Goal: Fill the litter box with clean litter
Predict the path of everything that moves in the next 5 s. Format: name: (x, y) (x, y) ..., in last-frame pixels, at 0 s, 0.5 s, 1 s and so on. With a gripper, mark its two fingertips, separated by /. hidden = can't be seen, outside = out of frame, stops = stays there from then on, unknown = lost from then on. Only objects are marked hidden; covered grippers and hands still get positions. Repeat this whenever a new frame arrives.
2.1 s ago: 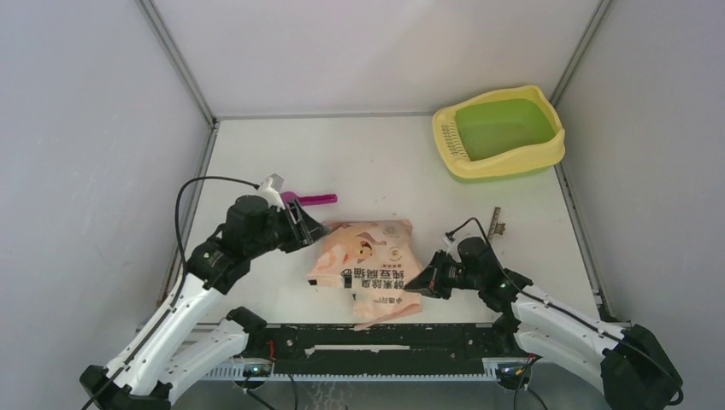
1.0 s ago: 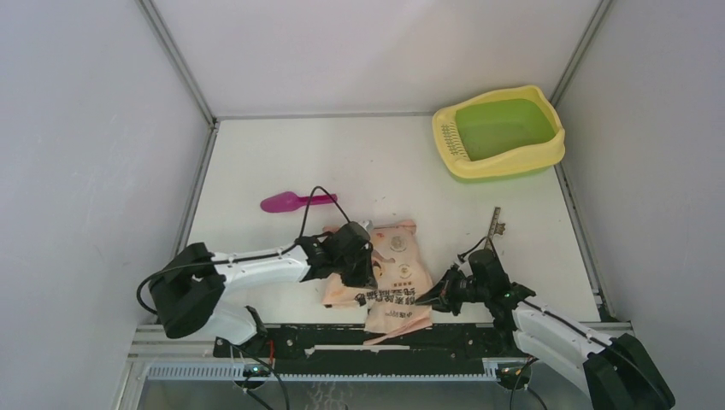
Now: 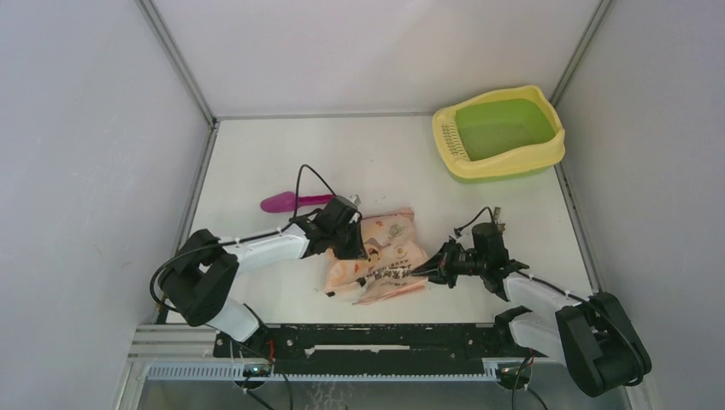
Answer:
peach cat litter bag: (376, 257) (372, 258) (368, 258) (367, 252) (367, 243) stops
robot's left gripper: (366, 255)/(366, 255) (362, 249)/(362, 249) (364, 249)/(364, 249) (332, 236)/(344, 235) (317, 261)/(329, 256) (319, 267)/(335, 252) (321, 260)/(331, 242) stops
robot's right gripper: (411, 272)/(411, 272) (407, 271)/(411, 275) (404, 276)/(404, 276) (400, 261)/(400, 261) (401, 252)/(401, 252) stops

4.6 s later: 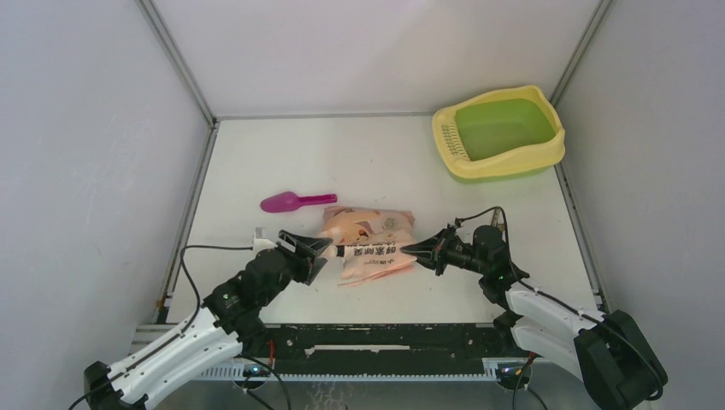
robot's left gripper: (325, 257)/(330, 239) (324, 257)/(328, 239) (323, 256)/(327, 238) (323, 251)/(327, 234) (324, 248)/(327, 231) (324, 248)/(327, 231) (324, 239)/(328, 223) (329, 244)/(336, 228) (330, 244)/(334, 236) (333, 245)/(335, 240) (335, 242)/(335, 242)
robot's right gripper: (401, 248)/(401, 248) (401, 249)/(401, 249) (402, 252)/(402, 252) (401, 253)/(401, 253) (401, 253)/(401, 253) (401, 253)/(401, 253) (400, 254)/(400, 254) (400, 255)/(400, 255) (399, 256)/(399, 256) (399, 257)/(399, 257) (397, 264)/(397, 264)

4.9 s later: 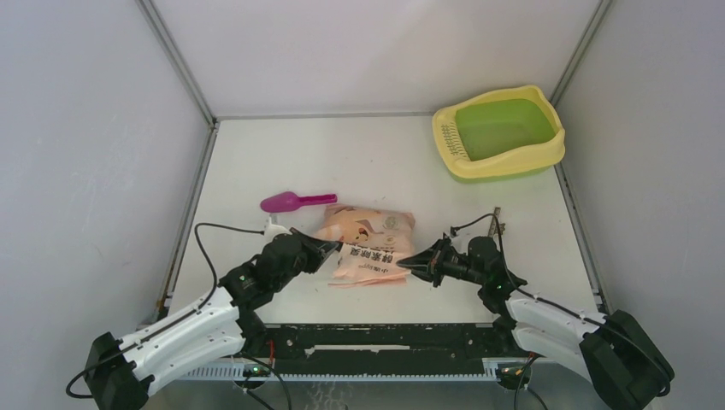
peach cat litter bag: (366, 243) (367, 246) (366, 251) (363, 254) (358, 260) (355, 259) (355, 257) (352, 255) (350, 253) (350, 252) (360, 248)
robot's left gripper: (335, 242)/(335, 242) (336, 244)/(336, 244) (334, 252)/(334, 252) (333, 254)/(333, 254) (331, 260)/(331, 260) (327, 259)/(327, 259) (322, 258)/(322, 257) (314, 248)/(318, 241) (315, 246)/(319, 239) (319, 236)/(319, 236) (332, 228)/(332, 228)
robot's right gripper: (397, 263)/(397, 263) (398, 255)/(404, 266) (399, 253)/(410, 257) (381, 252)/(391, 252) (373, 282)/(380, 280) (373, 276)/(384, 273) (374, 274)/(385, 271) (374, 277)/(386, 275) (376, 279)/(387, 277) (381, 282)/(392, 280) (389, 277)/(401, 275)

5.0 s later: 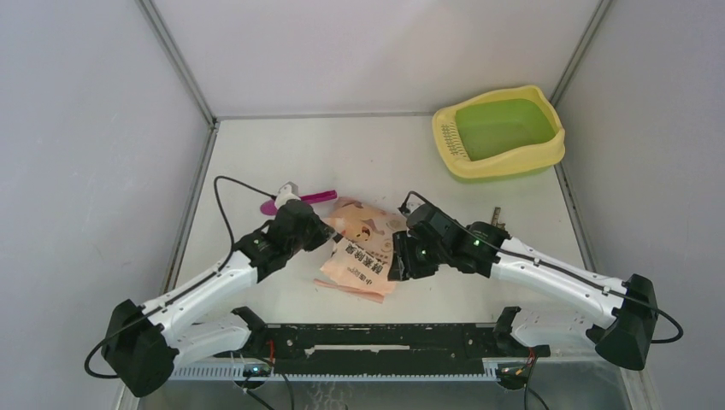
peach cat litter bag: (361, 248) (369, 251) (375, 267) (373, 260) (371, 253) (369, 252) (371, 256) (373, 261) (370, 266) (367, 265) (354, 262)
robot's left gripper: (332, 229)/(332, 229) (340, 240)/(340, 240) (342, 278)/(342, 278) (350, 262)/(350, 262) (337, 233)/(337, 233) (335, 230)/(335, 230) (340, 229)/(340, 229) (346, 235)/(346, 235) (343, 237)/(343, 237) (340, 229)/(340, 229) (338, 216)/(338, 216)
robot's right gripper: (390, 277)/(401, 275) (394, 276)/(407, 273) (402, 279)/(415, 276) (402, 278)/(415, 275) (411, 267)/(428, 264) (391, 259)/(409, 254) (375, 246)/(394, 238) (345, 250)/(346, 250) (338, 261)/(338, 261) (362, 242)/(375, 238) (405, 257)/(427, 256)

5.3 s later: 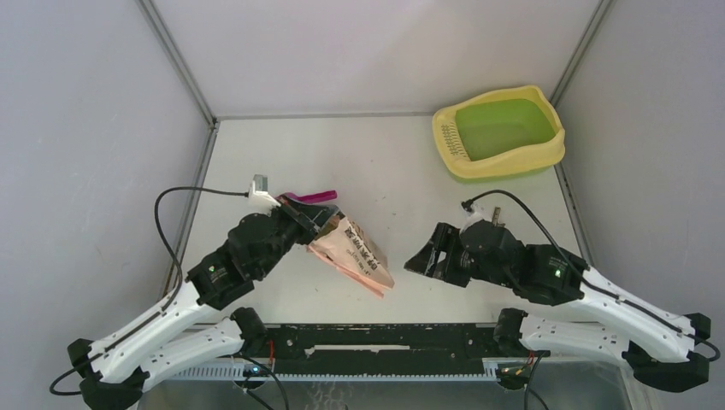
peach cat litter bag: (351, 250) (360, 247) (357, 247) (355, 246) (355, 246) (364, 246) (373, 236) (381, 229) (386, 235) (385, 237) (379, 236)
robot's left gripper: (335, 205)/(335, 205) (344, 202)/(344, 202) (348, 200)/(348, 200) (345, 201)/(345, 201) (344, 199)/(344, 199) (353, 202)/(353, 202) (359, 200)/(359, 200) (357, 200)/(357, 200) (359, 220)/(359, 220) (351, 224)/(357, 219) (327, 206)/(340, 197)
robot's right gripper: (406, 265)/(427, 271) (384, 267)/(400, 281) (386, 255)/(396, 266) (388, 242)/(399, 257) (399, 260)/(411, 284) (385, 262)/(395, 283) (395, 247)/(395, 247) (407, 215)/(407, 215) (414, 233)/(414, 233) (409, 216)/(415, 227) (407, 214)/(416, 226)

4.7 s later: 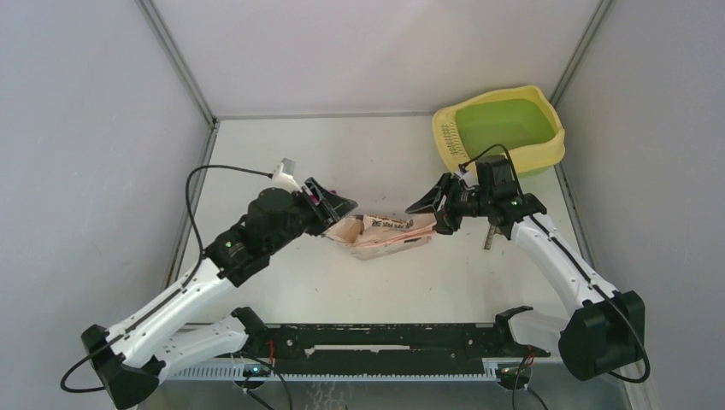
peach cat litter bag: (381, 234) (377, 237) (382, 249) (385, 253) (386, 255) (386, 254) (386, 254) (381, 250) (389, 262) (393, 274) (394, 276)
magenta plastic scoop: (296, 202) (296, 202) (296, 202) (296, 202) (296, 202) (296, 202) (296, 205) (298, 190) (312, 135) (317, 194) (350, 262)
robot's left gripper: (343, 211)/(354, 203) (317, 202)/(332, 191) (327, 208)/(341, 196) (322, 196)/(335, 177) (308, 218)/(319, 195) (311, 212)/(319, 188) (318, 212)/(321, 198) (319, 213)/(321, 208) (334, 156)/(336, 153) (340, 229)/(336, 228) (356, 306)/(353, 304)
robot's right gripper: (406, 211)/(414, 225) (408, 223)/(417, 233) (419, 250)/(431, 258) (418, 253)/(439, 263) (416, 256)/(436, 263) (417, 255)/(437, 262) (419, 255)/(437, 261) (422, 256)/(438, 261) (423, 233)/(438, 237) (427, 203)/(438, 194) (383, 185)/(385, 177)

